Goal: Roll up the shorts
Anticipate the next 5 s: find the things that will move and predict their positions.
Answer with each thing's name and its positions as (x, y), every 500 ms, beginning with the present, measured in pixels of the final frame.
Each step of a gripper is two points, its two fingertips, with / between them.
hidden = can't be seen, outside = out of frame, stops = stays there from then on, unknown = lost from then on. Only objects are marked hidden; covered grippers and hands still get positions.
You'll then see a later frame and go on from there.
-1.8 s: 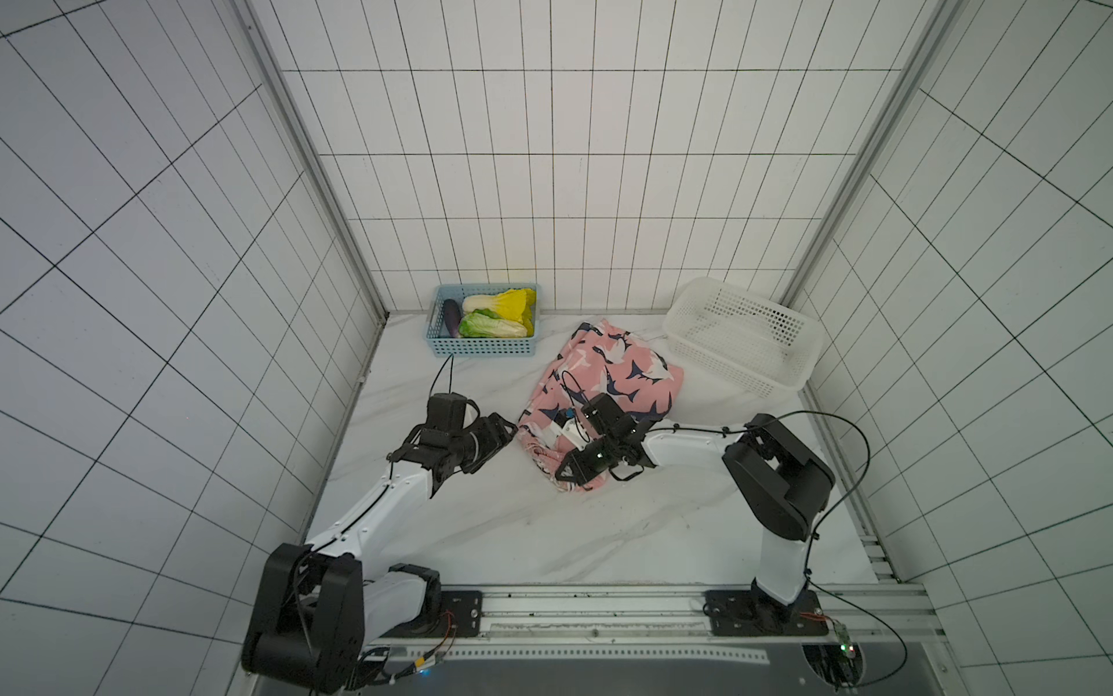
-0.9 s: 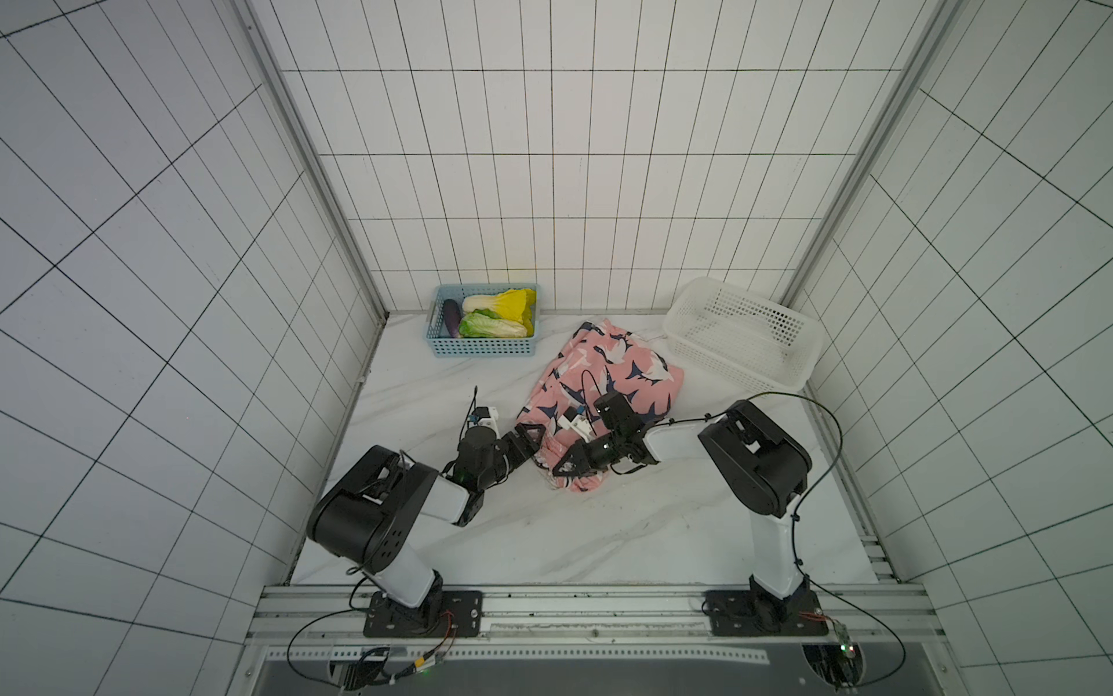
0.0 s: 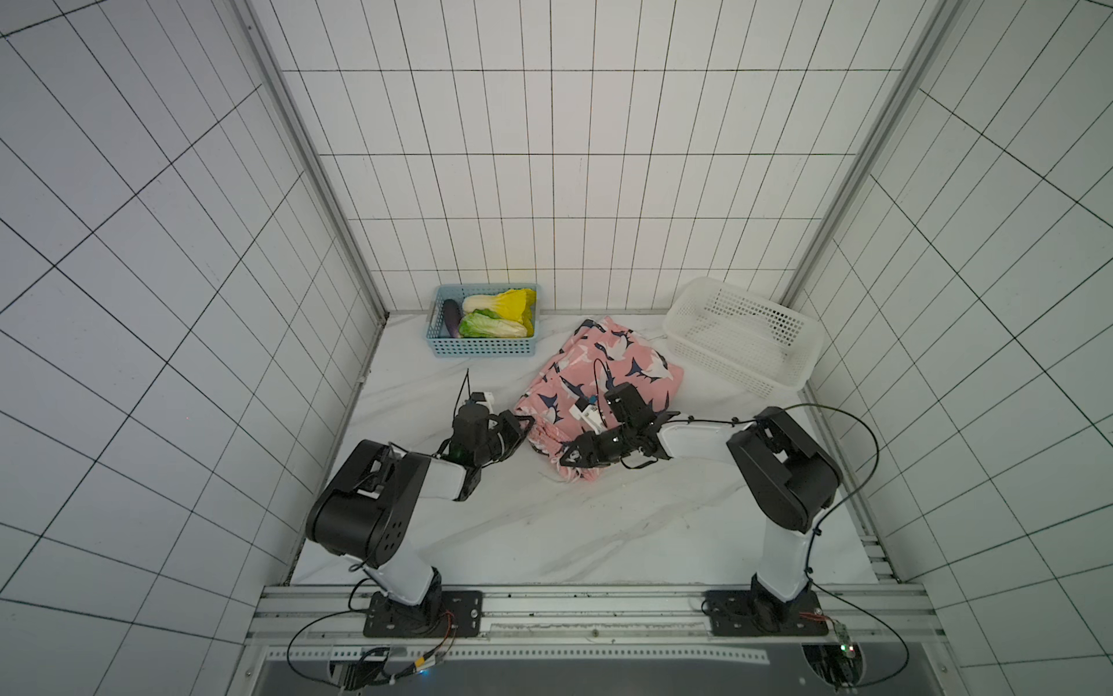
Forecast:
robot's left gripper: (531, 421)/(532, 420) (526, 427)/(528, 425) (525, 431)/(526, 430) (527, 428)/(529, 427) (497, 420)/(516, 398) (506, 449)/(528, 427) (523, 430)/(540, 411) (536, 417)/(537, 416) (533, 419)/(534, 418) (532, 424)/(533, 423) (515, 424)/(538, 404)
robot's right gripper: (561, 462)/(569, 462) (572, 479)/(591, 460) (545, 489)/(561, 455) (556, 467)/(565, 451) (558, 471)/(560, 469) (552, 461)/(553, 461) (551, 459)/(553, 460) (561, 455)/(569, 456) (565, 474)/(588, 451) (555, 470)/(572, 450) (561, 458)/(563, 457)

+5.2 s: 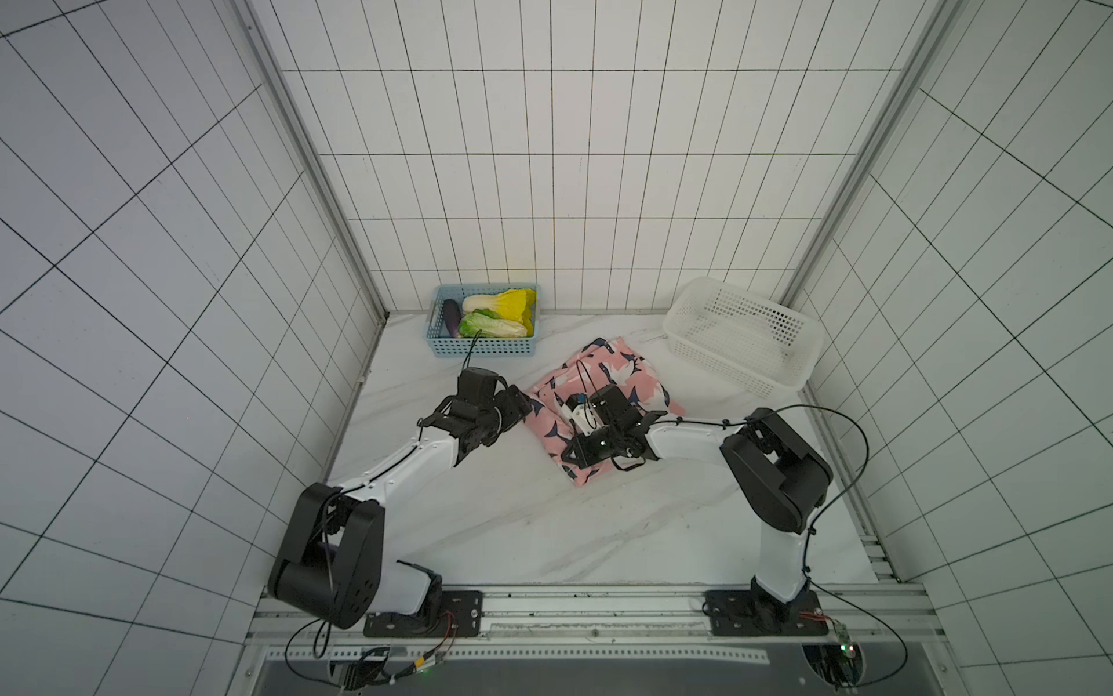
pink shark-print shorts: (598, 409) (596, 412) (600, 414) (604, 414) (609, 419) (607, 419) (606, 419) (607, 419) (610, 421) (613, 425) (606, 431)
robot's left gripper: (504, 423)/(530, 401) (519, 432)/(540, 410) (544, 412)/(545, 410) (548, 407)/(550, 405) (543, 421)/(545, 420) (543, 422)/(545, 421) (515, 417)/(536, 398) (532, 421)/(550, 405) (554, 404)/(570, 391) (562, 405)/(563, 404) (544, 411)/(546, 410)
robot's right gripper: (561, 459)/(563, 458) (558, 462)/(559, 462) (559, 461)/(564, 462) (579, 460)/(601, 448) (555, 475)/(585, 442) (567, 468)/(574, 460) (574, 459)/(576, 458) (570, 454)/(571, 455) (570, 456)/(571, 456) (573, 455)/(581, 457) (582, 458)/(608, 443)

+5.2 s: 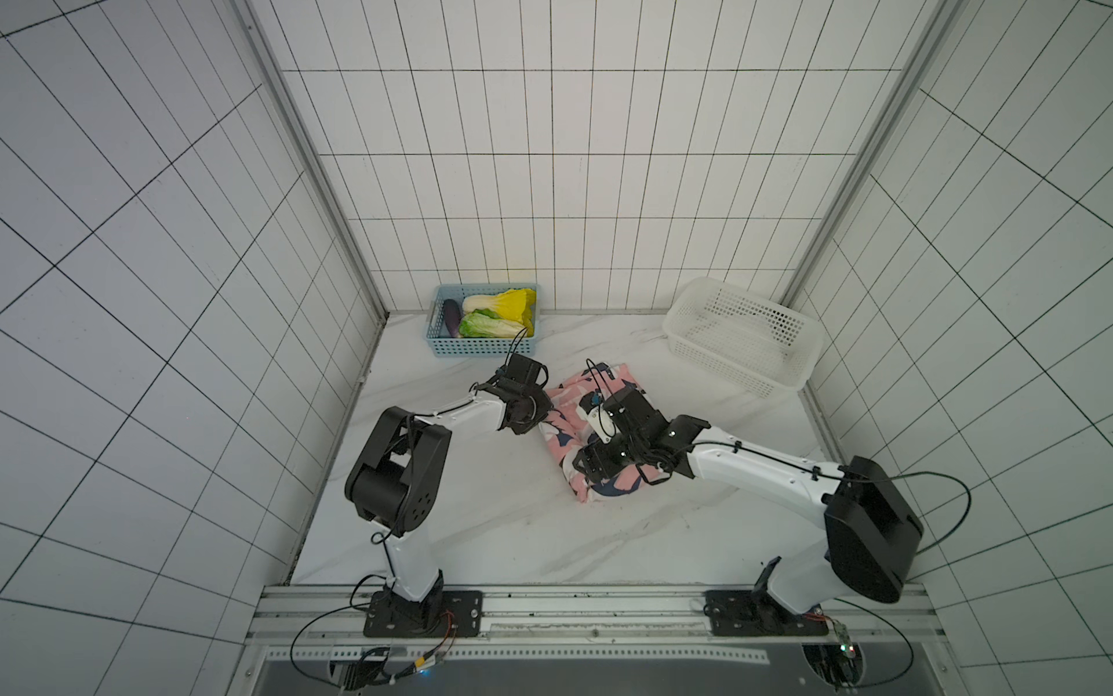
robot's left gripper: (543, 413)/(545, 412) (538, 426)/(540, 425) (523, 428)/(545, 411) (531, 437)/(549, 421) (560, 416)/(566, 409) (554, 399)/(555, 398) (540, 424)/(542, 423) (539, 431)/(540, 429) (514, 431)/(538, 412) (531, 437)/(551, 420) (558, 412)/(565, 405)
robot's right gripper: (574, 465)/(599, 448) (565, 467)/(581, 458) (578, 467)/(583, 466) (581, 465)/(586, 466) (582, 465)/(587, 466) (593, 462)/(615, 456) (567, 477)/(599, 451) (561, 494)/(585, 471) (583, 469)/(592, 467) (582, 461)/(588, 463) (584, 459)/(590, 463)

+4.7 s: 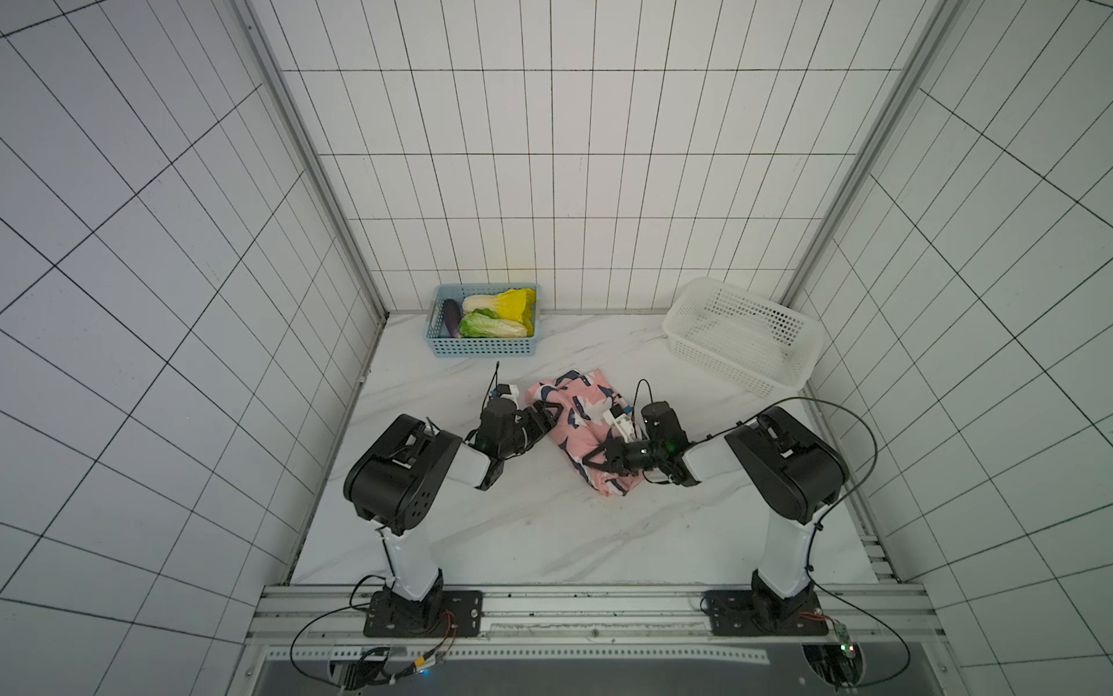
robot's left gripper: (545, 423)/(562, 407) (561, 410)/(562, 409) (552, 407)/(553, 406) (549, 418)/(550, 417) (534, 424)/(555, 406) (543, 425)/(560, 409) (561, 408)/(573, 397) (565, 397)/(567, 396) (563, 415)/(565, 414) (552, 423)/(572, 411) (545, 420)/(569, 406)
robot's right gripper: (583, 461)/(588, 463) (585, 456)/(594, 461) (597, 452)/(631, 438) (581, 489)/(606, 461) (591, 467)/(597, 463) (583, 462)/(588, 462) (583, 462)/(587, 463) (599, 456)/(625, 448) (579, 471)/(606, 447) (588, 463)/(595, 459) (601, 455)/(606, 456)

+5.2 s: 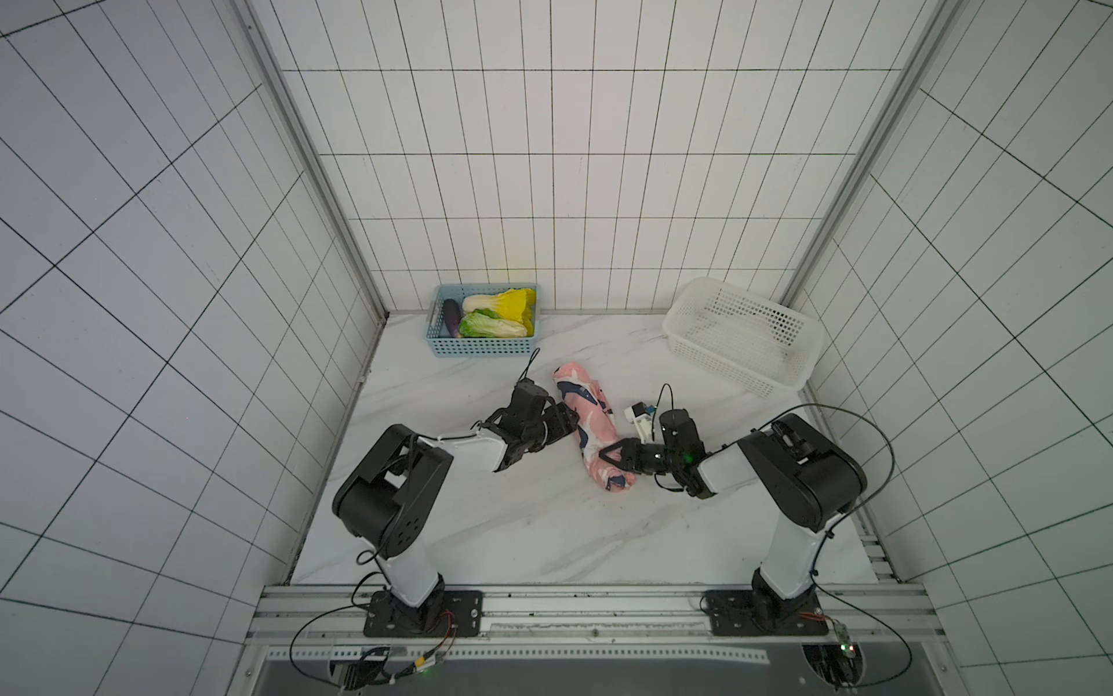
pink shark-print shorts: (595, 426) (600, 425) (596, 427) (584, 434) (583, 435) (603, 391) (670, 325) (731, 303) (752, 317) (751, 333) (744, 337)
robot's left gripper: (555, 430)/(578, 417) (587, 414)/(592, 411) (584, 410)/(585, 410) (571, 422)/(572, 422) (568, 424)/(569, 423) (516, 396)/(532, 388) (504, 414)/(518, 404) (505, 426)/(518, 416) (501, 429)/(514, 419) stops
robot's right gripper: (600, 453)/(605, 455) (599, 451)/(604, 453) (610, 441)/(628, 449) (600, 416)/(621, 427) (575, 426)/(581, 429) (605, 393)/(607, 395) (690, 289)/(692, 292) (737, 299)/(738, 303) (761, 317)/(761, 321) (761, 334)/(759, 339) (754, 327)/(744, 353)

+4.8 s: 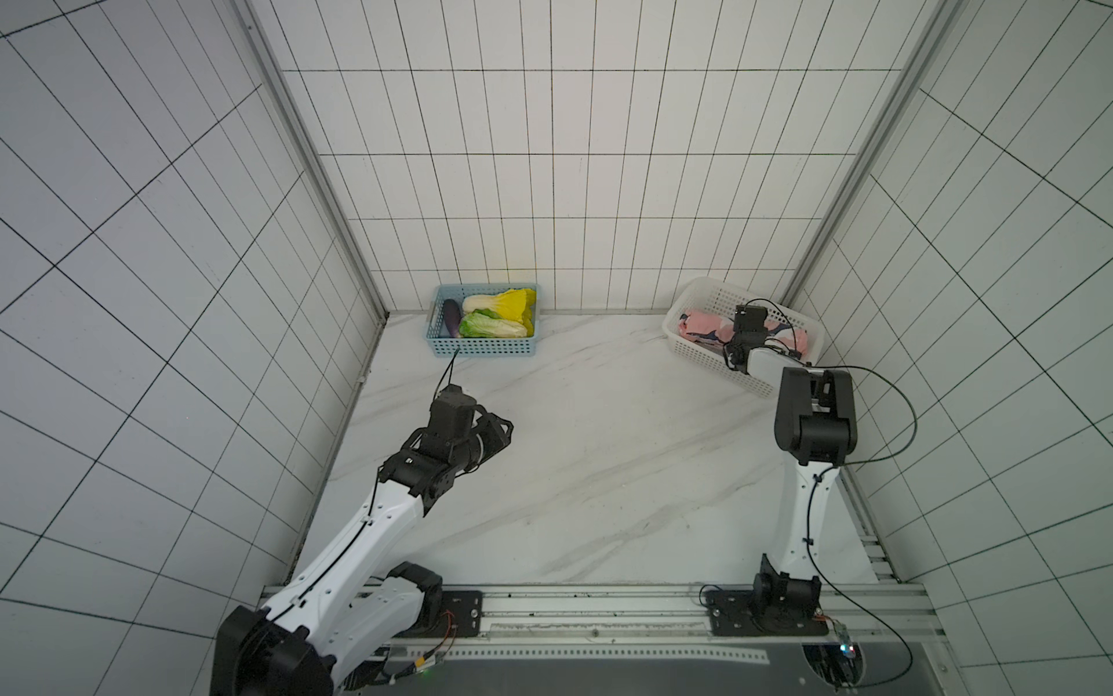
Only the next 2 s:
robot's left gripper: (499, 435)/(511, 425) (496, 427)/(513, 414) (437, 388)/(480, 369) (401, 419)/(443, 404) (412, 406)/(452, 394)
robot's right gripper: (756, 331)/(750, 346) (760, 295)/(748, 332) (719, 347)/(752, 373) (756, 404)/(803, 419) (729, 410)/(772, 419)

